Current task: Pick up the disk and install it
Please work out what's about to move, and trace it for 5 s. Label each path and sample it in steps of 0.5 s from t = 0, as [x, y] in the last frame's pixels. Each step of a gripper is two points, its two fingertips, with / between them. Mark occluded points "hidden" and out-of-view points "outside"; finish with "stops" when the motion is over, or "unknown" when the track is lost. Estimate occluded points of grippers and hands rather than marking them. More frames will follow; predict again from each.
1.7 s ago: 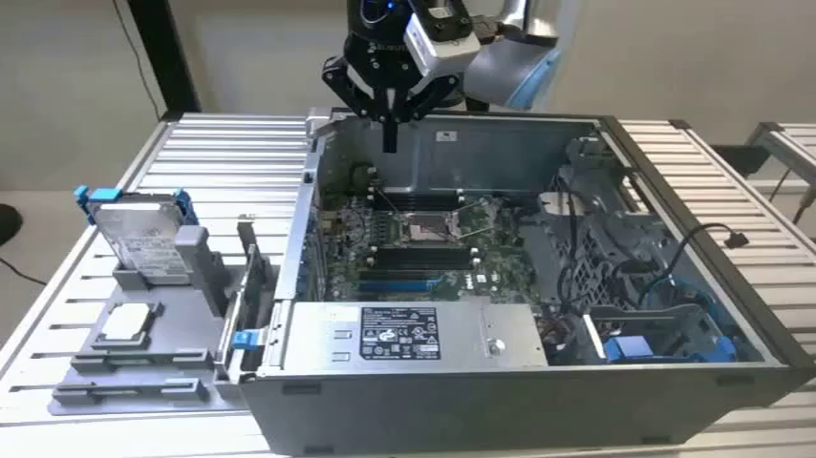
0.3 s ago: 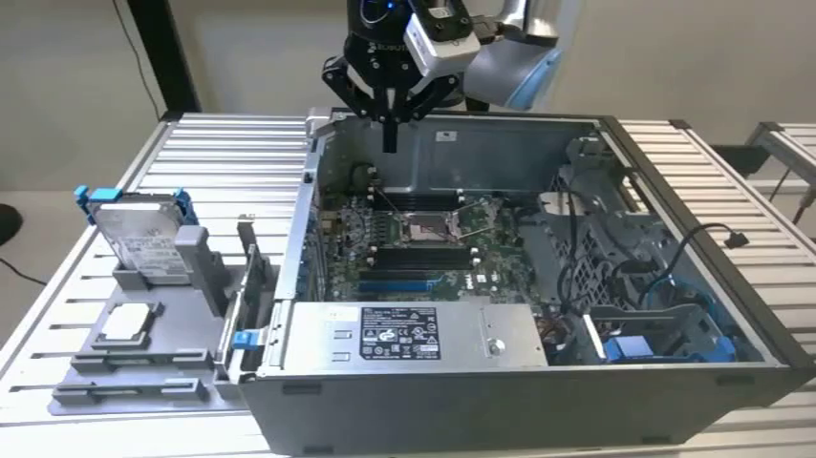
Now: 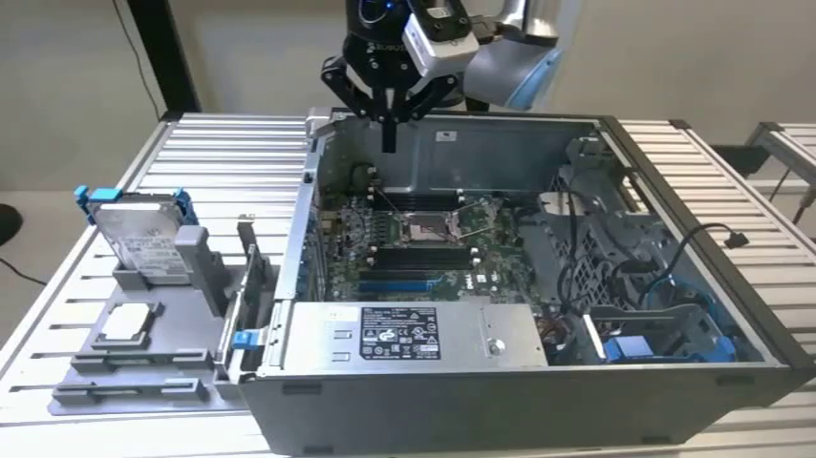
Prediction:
black two-finger gripper: [386, 151]/[393, 151] [382, 151]/[389, 151] [376, 151]/[383, 151] [369, 151]/[375, 151] [359, 151]/[366, 151] [350, 151]/[357, 151] [341, 151]/[348, 151] [332, 151]/[338, 151] [322, 151]/[328, 151] [311, 151]/[317, 151] [299, 151]/[306, 151]

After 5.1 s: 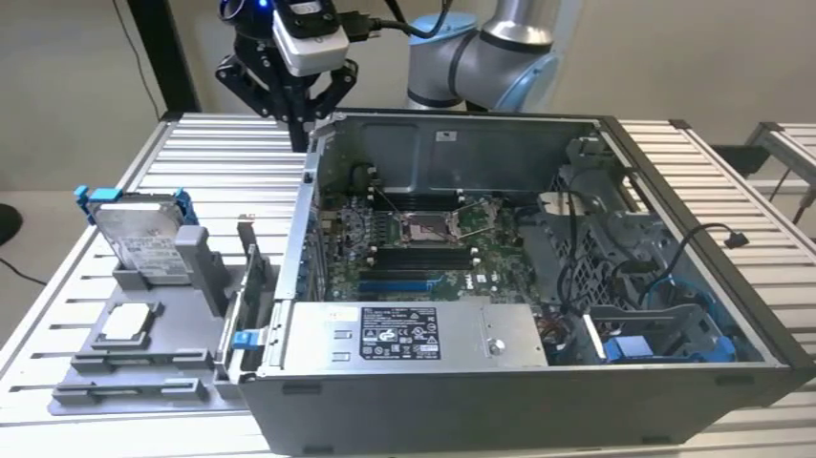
black two-finger gripper: [297, 151]/[303, 151] [286, 151]/[293, 151] [274, 150]/[281, 150] [259, 150]/[266, 150] [243, 150]/[251, 150] [226, 150]/[234, 150] [210, 150]/[218, 150] [194, 150]/[202, 150] [176, 150]/[184, 150] [158, 150]/[166, 150] [138, 150]/[146, 150]

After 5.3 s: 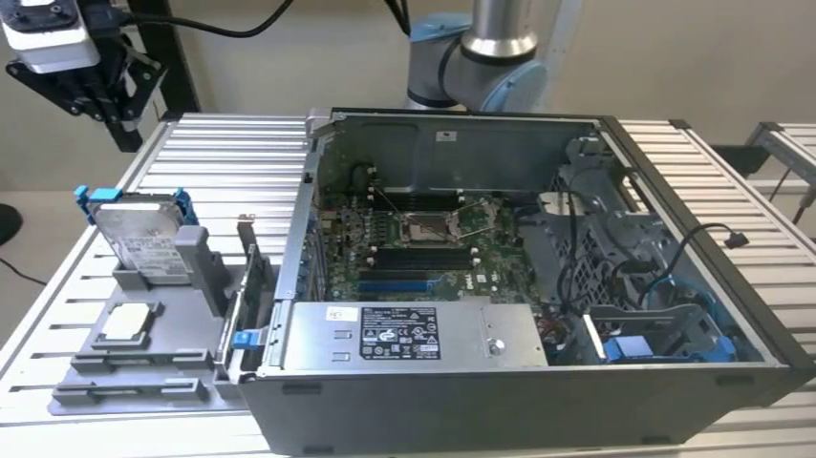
black two-finger gripper: [126, 150]/[134, 150] [107, 150]/[115, 150] [91, 150]/[98, 150] [77, 150]/[83, 150] stops

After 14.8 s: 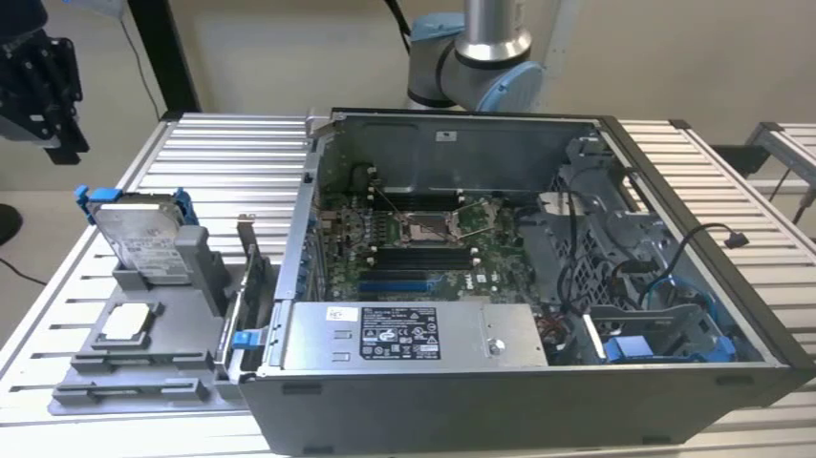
black two-finger gripper: [66, 162]/[77, 149] [61, 166]/[80, 142] [58, 170]/[84, 138] [62, 176]/[87, 144] [66, 181]/[90, 149] [71, 187]/[94, 155] [76, 193]/[98, 162] [81, 200]/[102, 167] [85, 206]/[106, 173] [90, 211]/[109, 178] [94, 216]/[112, 183]

